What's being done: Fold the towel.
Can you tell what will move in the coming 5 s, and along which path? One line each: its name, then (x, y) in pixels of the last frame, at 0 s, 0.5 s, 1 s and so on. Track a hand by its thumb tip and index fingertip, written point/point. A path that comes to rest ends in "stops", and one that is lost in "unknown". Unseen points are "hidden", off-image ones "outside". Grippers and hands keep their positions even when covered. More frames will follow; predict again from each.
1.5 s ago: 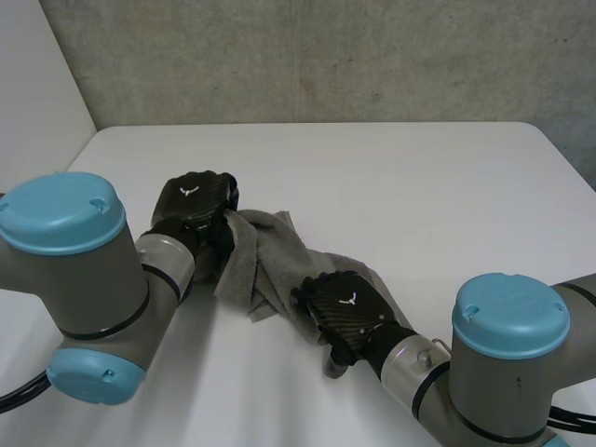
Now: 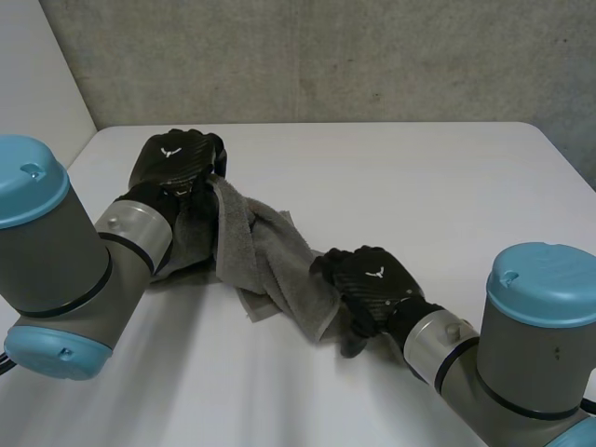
grey towel: (266, 263) (262, 255) (258, 248) (281, 146) (293, 266) (281, 282) (282, 284) (299, 117) (280, 210) (277, 249) (279, 253)
left robot hand: (207, 194)/(221, 172) (205, 183)/(218, 160) (203, 171)/(216, 147) (169, 91)/(175, 62) (217, 318)/(238, 260) (255, 388)/(294, 279) (247, 288)/(272, 239) (200, 106)/(207, 70) (225, 280)/(242, 231) (230, 299)/(250, 228) (232, 262)/(254, 177)
right robot hand: (349, 351)/(316, 270) (350, 317)/(324, 258) (350, 283)/(332, 246) (412, 101)/(385, 61) (412, 264)/(381, 229) (415, 261)/(382, 226) (411, 257)/(377, 223) (421, 94)/(401, 56) (410, 207)/(375, 171) (409, 257)/(369, 221) (412, 270)/(371, 234)

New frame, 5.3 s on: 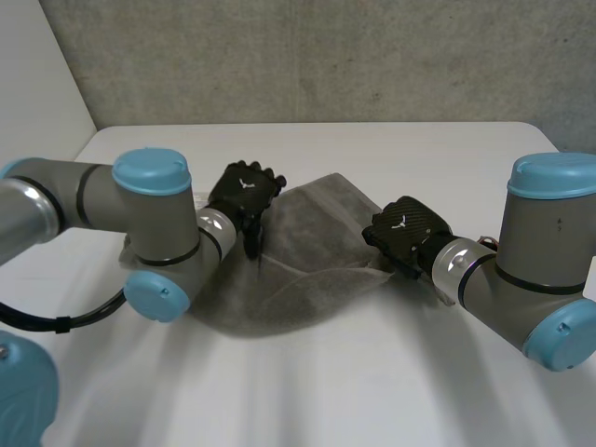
grey towel: (279, 253) (279, 253) (300, 191) (316, 152) (310, 177) (305, 152) (300, 232) (300, 243) (300, 245) (300, 247) (307, 248)
left robot hand: (252, 256)/(281, 183) (233, 272)/(264, 230) (172, 167)/(190, 120) (130, 90)/(140, 38) (158, 118)/(175, 61) (163, 177)/(180, 126) (174, 279)/(199, 229) (160, 304)/(188, 250) (147, 317)/(179, 261) (142, 337)/(178, 277) (123, 329)/(160, 263)
right robot hand: (411, 275)/(370, 239) (412, 275)/(370, 238) (460, 171)/(418, 121) (493, 92)/(452, 34) (473, 109)/(435, 61) (459, 175)/(422, 129) (462, 295)/(426, 255) (488, 296)/(453, 255) (497, 291)/(462, 248) (496, 292)/(461, 249) (524, 284)/(481, 236)

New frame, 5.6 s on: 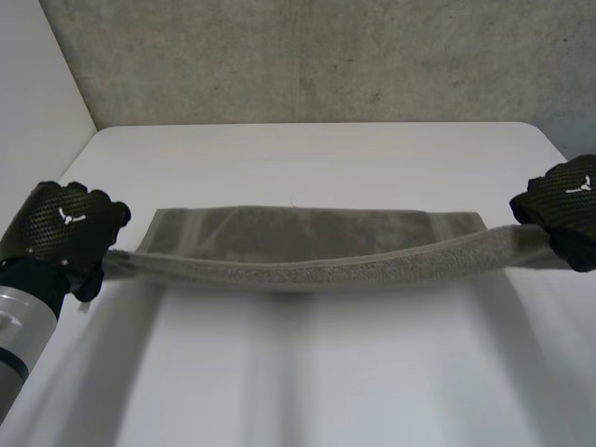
grey towel: (321, 250) (330, 249) (330, 250) (328, 251) (328, 251) (334, 253) (350, 255) (366, 258) (355, 261) (327, 265) (321, 267)
left robot hand: (87, 295)/(123, 222) (149, 251)/(170, 200) (178, 225)/(192, 179) (178, 238)/(194, 179) (176, 268)/(194, 191) (174, 286)/(194, 198) (174, 285)/(193, 197) (174, 285)/(192, 196) (176, 273)/(192, 181) (180, 253)/(193, 157) (230, 265)/(253, 166)
right robot hand: (579, 266)/(520, 211) (509, 227)/(470, 187) (478, 217)/(446, 175) (481, 238)/(451, 197) (492, 266)/(464, 237) (511, 280)/(484, 256) (542, 273)/(515, 244) (574, 266)/(547, 231) (481, 278)/(446, 242) (305, 304)/(257, 268) (367, 289)/(313, 233)

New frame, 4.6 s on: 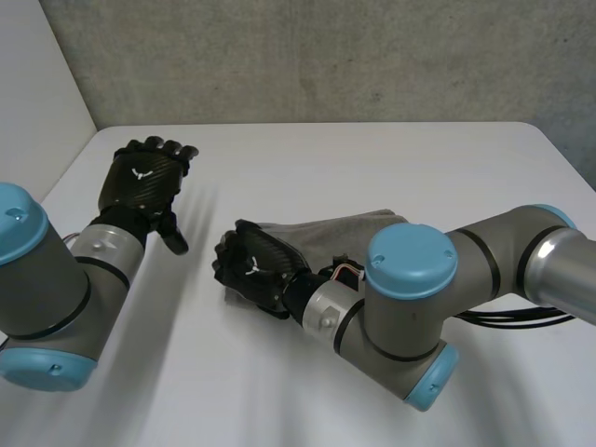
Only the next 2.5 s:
grey towel: (321, 265) (321, 267) (321, 267) (286, 271) (277, 269) (277, 270)
left robot hand: (181, 249)/(194, 153) (242, 269)/(267, 170) (245, 284)/(268, 186) (191, 251)/(199, 149) (186, 253)/(188, 154) (253, 300)/(264, 210)
right robot hand: (270, 309)/(219, 273) (391, 284)/(336, 223) (440, 306)/(409, 264) (319, 260)/(275, 213) (266, 290)/(215, 235) (332, 288)/(302, 212)

